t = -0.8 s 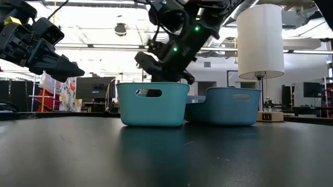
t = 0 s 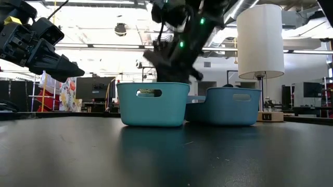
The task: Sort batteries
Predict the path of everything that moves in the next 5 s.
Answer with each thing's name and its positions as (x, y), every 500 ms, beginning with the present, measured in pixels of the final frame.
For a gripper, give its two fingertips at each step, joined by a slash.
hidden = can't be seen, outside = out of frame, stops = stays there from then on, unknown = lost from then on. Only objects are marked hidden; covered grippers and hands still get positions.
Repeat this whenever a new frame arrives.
left gripper: (83, 74)/(85, 72) (83, 74)/(85, 72) (85, 67)/(86, 65) (84, 47)/(85, 45) (85, 43)/(86, 41) stops
right gripper: (166, 99)/(161, 97) (211, 48)/(208, 43) (255, 72)/(253, 69) (263, 98)/(261, 95) (259, 100)/(256, 96) (246, 94)/(244, 91) (237, 71)/(235, 73) (242, 51)/(238, 60) (252, 42)/(247, 51) (261, 37)/(254, 46) (266, 42)/(260, 51)

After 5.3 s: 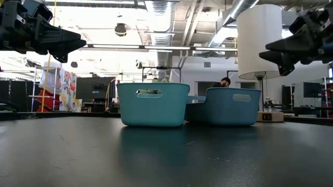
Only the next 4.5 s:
right gripper: (265, 46)/(259, 55) (261, 69)/(259, 73) (259, 82)/(259, 84) stops

